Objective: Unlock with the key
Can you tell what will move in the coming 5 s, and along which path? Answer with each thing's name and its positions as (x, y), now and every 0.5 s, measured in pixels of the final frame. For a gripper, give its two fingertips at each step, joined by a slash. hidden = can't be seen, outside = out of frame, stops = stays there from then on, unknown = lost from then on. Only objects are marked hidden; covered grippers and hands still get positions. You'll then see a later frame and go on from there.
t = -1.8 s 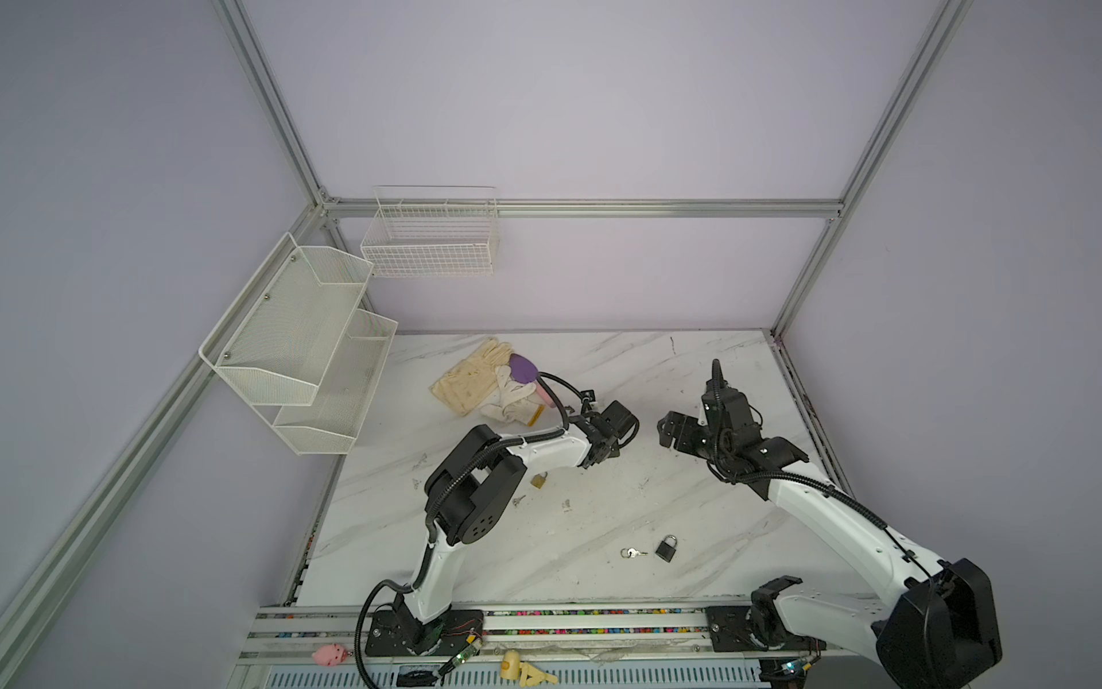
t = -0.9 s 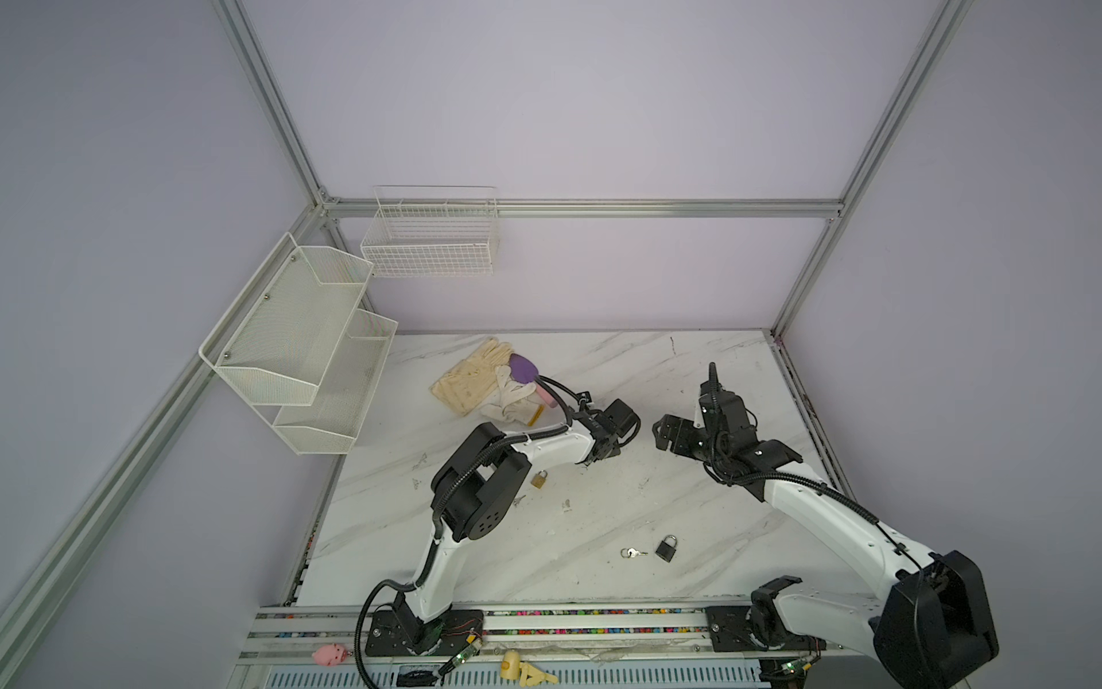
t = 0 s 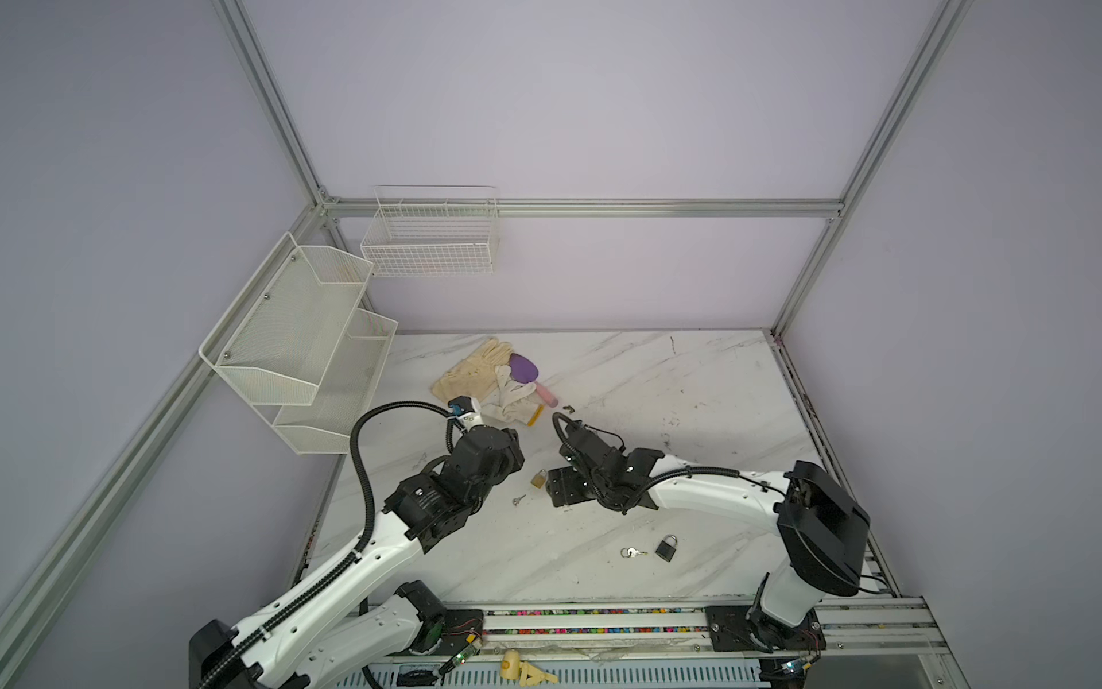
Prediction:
small silver key: (518, 500) hidden hidden hidden hidden hidden hidden (575, 407) (573, 404) (569, 404) (557, 412)
robot's left gripper: (492, 443)/(516, 434) (449, 466)/(475, 456) (436, 477)/(461, 465) (435, 477)/(460, 465) (435, 477)/(460, 465) (436, 477)/(461, 465) (450, 476)/(472, 464) (511, 446)/(529, 435) (535, 414)/(547, 404) (554, 416)/(558, 401) (549, 410)/(547, 392)
robot's right gripper: (547, 487)/(581, 480) (507, 503)/(528, 496) (506, 502)/(519, 497) (507, 504)/(515, 500) (510, 503)/(517, 500) (513, 503)/(514, 502) (524, 467)/(526, 467) (568, 419)/(569, 418) (578, 400)/(579, 400) (571, 401)/(572, 400) (558, 419)/(559, 418)

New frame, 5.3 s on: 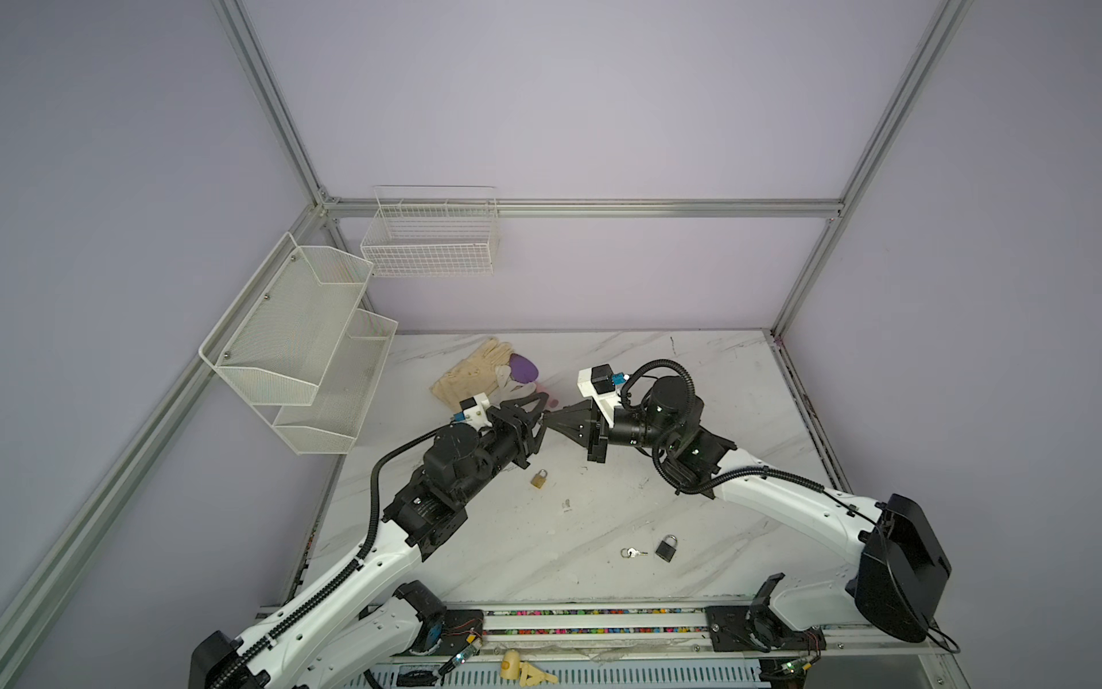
small silver key: (544, 419) (541, 420) (539, 420) (538, 420) (536, 419) (524, 431) (507, 438) (504, 440) (499, 441) stops
robot's left gripper: (549, 411)/(547, 395) (544, 407)/(543, 399) (544, 405)/(543, 403) (538, 409)/(538, 407) (536, 411)/(535, 404) (504, 419)/(505, 406) (508, 430)/(510, 419) stops
robot's right gripper: (544, 422)/(544, 420) (543, 425)/(544, 423) (544, 425)/(544, 423) (543, 423)/(543, 422) (542, 422)/(542, 420) (527, 437)/(527, 436) (510, 442)/(510, 440) (508, 447)/(508, 445) (499, 452)/(499, 450) stops

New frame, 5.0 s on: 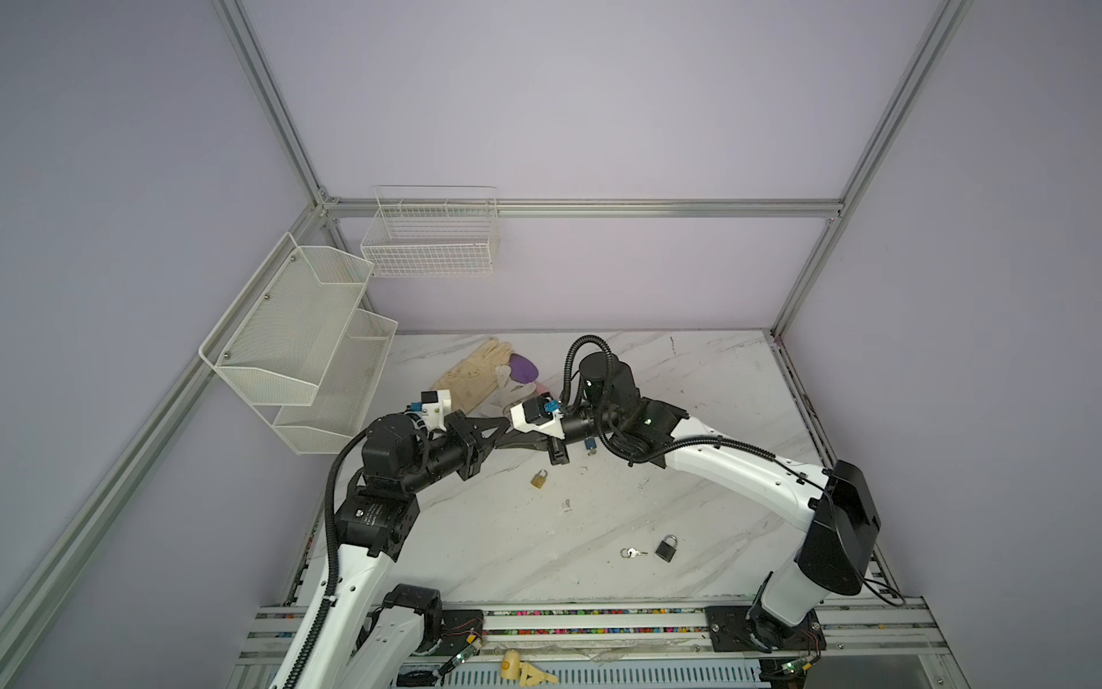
small silver key: (492, 441) (489, 441) (493, 434) (498, 428) (499, 426) (498, 427) (496, 427) (495, 426) stops
robot's left gripper: (508, 423)/(508, 421) (504, 422)/(504, 421) (499, 412)/(499, 410) (496, 412)/(496, 411) (495, 407)/(496, 402) stops
robot's right gripper: (497, 447)/(496, 446) (496, 446)/(496, 444) (500, 439)/(500, 437) (505, 432)/(504, 430) (505, 435)/(505, 433) (503, 435)/(503, 433) (499, 433)/(499, 431) stops

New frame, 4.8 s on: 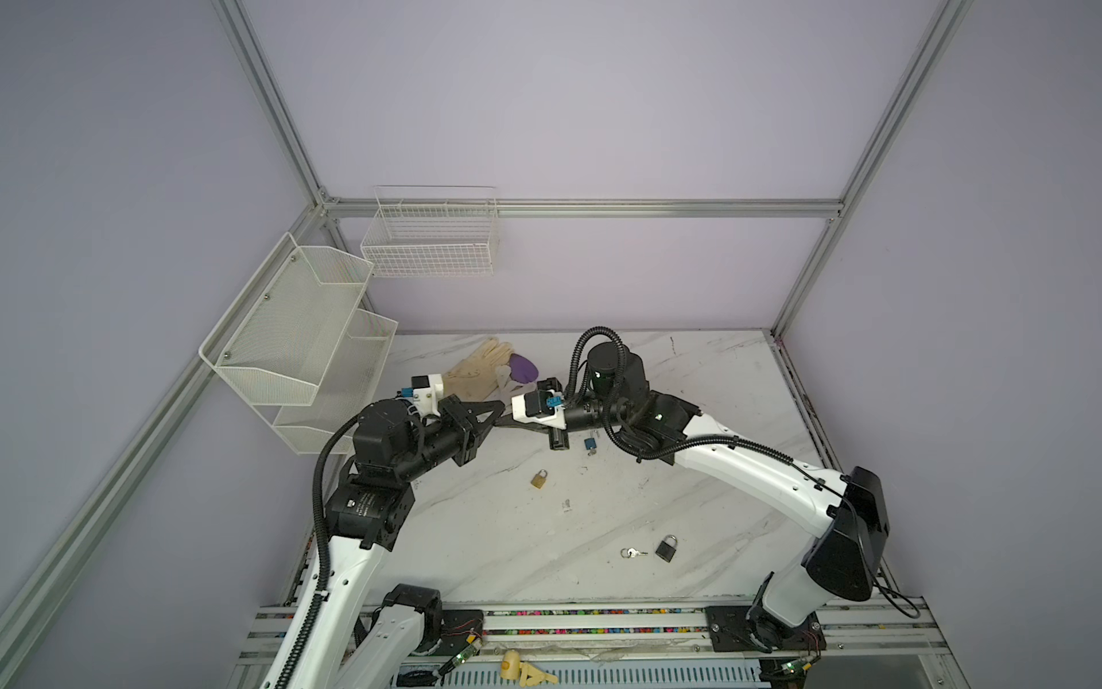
small silver key: (492, 420) (492, 416) (507, 405) (524, 391) (542, 378) (546, 374) (547, 374) (548, 374) (550, 368) (549, 374) (547, 389)
robot's left gripper: (503, 406)/(503, 405) (498, 400)/(498, 398) (493, 384)/(493, 383) (491, 362)/(492, 362) (544, 356)/(545, 356) (545, 351)/(546, 351) (548, 352)/(549, 352) (550, 352)/(550, 352) (546, 352)/(547, 352) (524, 363)/(532, 364) (548, 380)/(552, 380)
robot's right gripper: (498, 426)/(497, 424) (498, 421)/(498, 419) (497, 419)/(497, 403) (519, 420)/(528, 393) (555, 388)/(560, 383) (552, 376)/(554, 374) (545, 379)/(545, 377) (545, 376)/(545, 376) (547, 374)/(548, 374) (553, 372)/(555, 371) (548, 399)/(549, 399)

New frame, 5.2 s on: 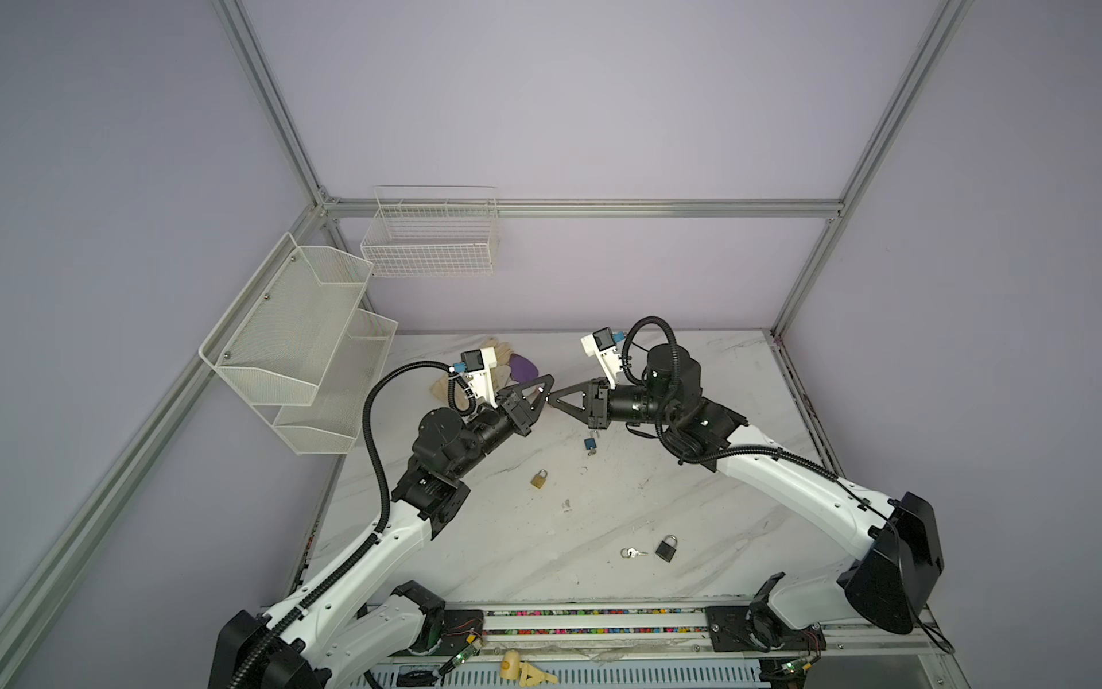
small silver key: (546, 394) (549, 393) (553, 386) (551, 386) (552, 386) (554, 384) (577, 415) (592, 467) stops
robot's left gripper: (551, 378)/(552, 378) (551, 375)/(552, 375) (553, 368)/(554, 368) (552, 366)/(552, 366) (550, 364)/(551, 364) (544, 364)/(549, 364) (519, 421)/(537, 414) (523, 470)/(546, 468) (533, 476)/(555, 477) (538, 478)/(555, 481) (534, 480)/(548, 482)
robot's right gripper: (548, 400)/(549, 400) (551, 396)/(552, 396) (552, 393)/(553, 392) (551, 394)/(553, 392) (553, 392)/(553, 391) (557, 392)/(558, 392) (582, 424)/(583, 424) (598, 474)/(600, 474) stops

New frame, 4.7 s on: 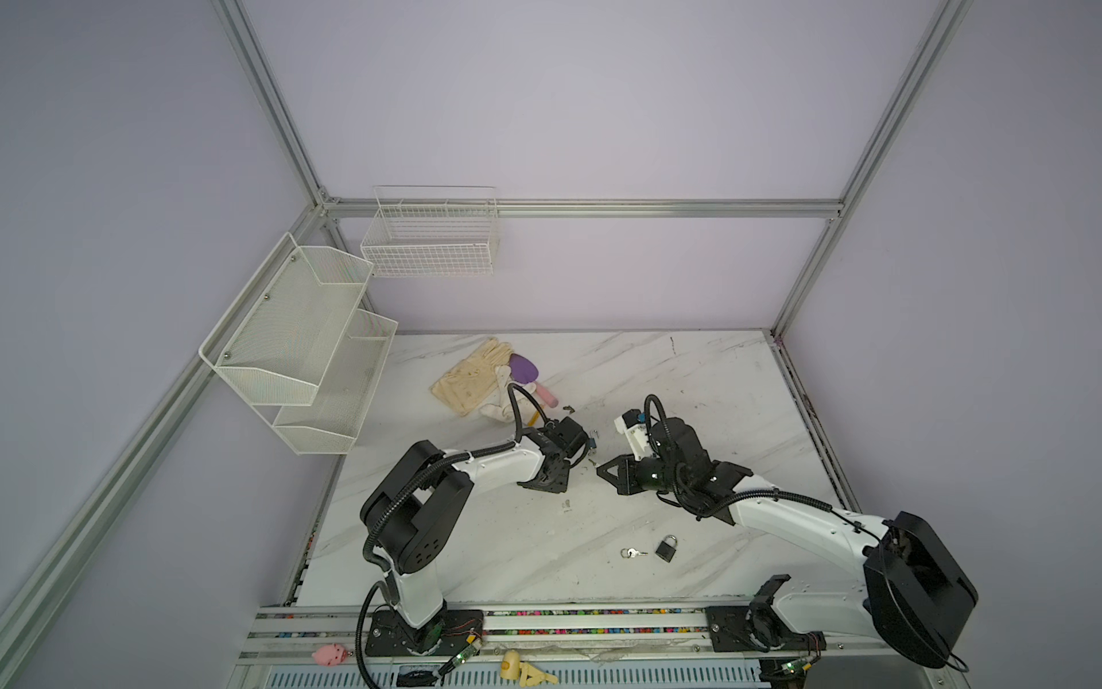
small silver key: (592, 463) (596, 461) (594, 461) (575, 462) (558, 451) (551, 443) stops
robot's left gripper: (535, 478)/(551, 481) (535, 481)/(548, 482) (541, 473)/(551, 473) (541, 443)/(547, 436) (539, 439)/(543, 431) (539, 439)/(544, 431) (539, 436)/(543, 428) (539, 434)/(543, 427) (542, 438)/(548, 431) (546, 435)/(551, 428) (545, 423)/(549, 416)
robot's right gripper: (598, 471)/(600, 471) (599, 472)/(601, 471) (607, 466)/(609, 466) (578, 475)/(580, 474) (560, 459)/(562, 459) (554, 457)/(556, 456) (554, 449)/(556, 448) (549, 450)/(551, 449) (554, 449)/(555, 448) (551, 444)/(553, 443) (549, 433)/(550, 433)

